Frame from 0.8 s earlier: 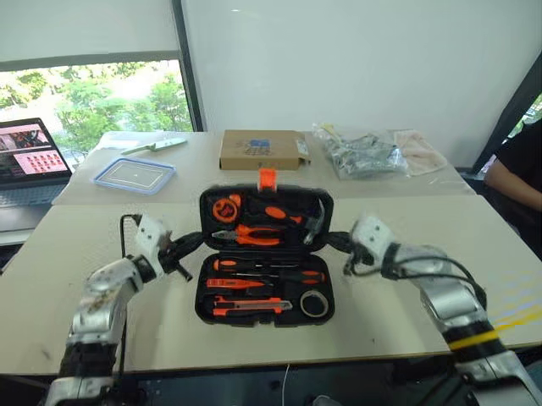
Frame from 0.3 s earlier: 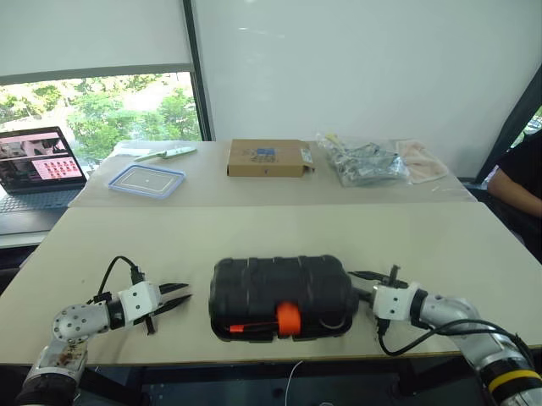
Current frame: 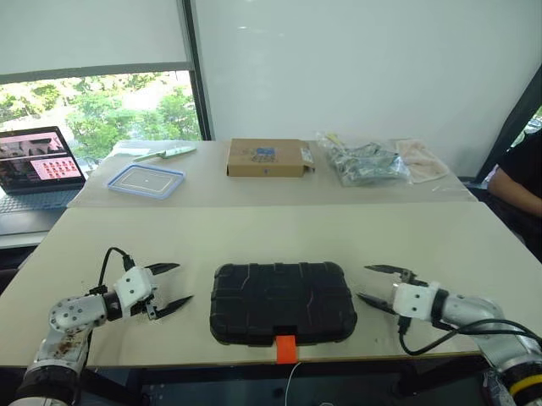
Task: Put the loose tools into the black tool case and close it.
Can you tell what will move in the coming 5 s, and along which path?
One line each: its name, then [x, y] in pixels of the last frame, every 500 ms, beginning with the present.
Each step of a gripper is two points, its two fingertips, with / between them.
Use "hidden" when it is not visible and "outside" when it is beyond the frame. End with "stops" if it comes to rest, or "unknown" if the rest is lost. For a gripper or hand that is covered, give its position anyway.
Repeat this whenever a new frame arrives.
black tool case: [283, 304] [285, 304] [275, 284] [273, 275] [274, 274] [274, 274] [274, 274] [273, 275] stops
left gripper: [180, 265]/[194, 295] [218, 239]/[223, 246] [221, 253]/[223, 257] [216, 247]/[218, 250] [243, 246]/[244, 248] [264, 249]/[265, 252] stops
right gripper: [363, 266]/[357, 294] [358, 346]/[357, 350] [330, 298]/[330, 302] [336, 289]/[335, 292] [331, 301]/[330, 303] [314, 303]/[313, 305] [309, 301]/[309, 303] [310, 297]/[309, 300] [311, 293]/[310, 297] [306, 301]/[305, 304] [303, 309]/[303, 312]

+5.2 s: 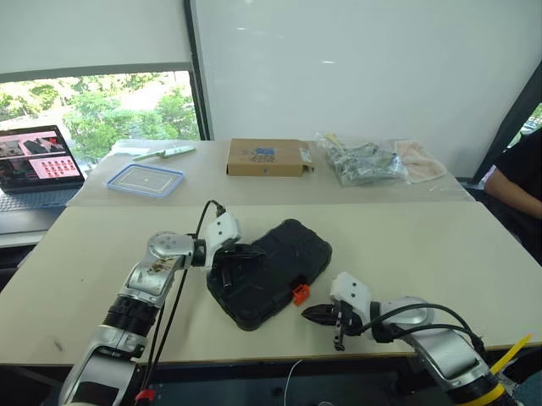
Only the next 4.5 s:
right gripper: [302, 312]/[302, 315] [293, 300]/[292, 303] [296, 297]/[294, 299] [296, 297]/[294, 300] [296, 298]/[295, 301] [302, 297]/[301, 300] [305, 291]/[303, 294] [300, 293]/[300, 296] [297, 299]/[296, 301] [294, 297]/[292, 299]

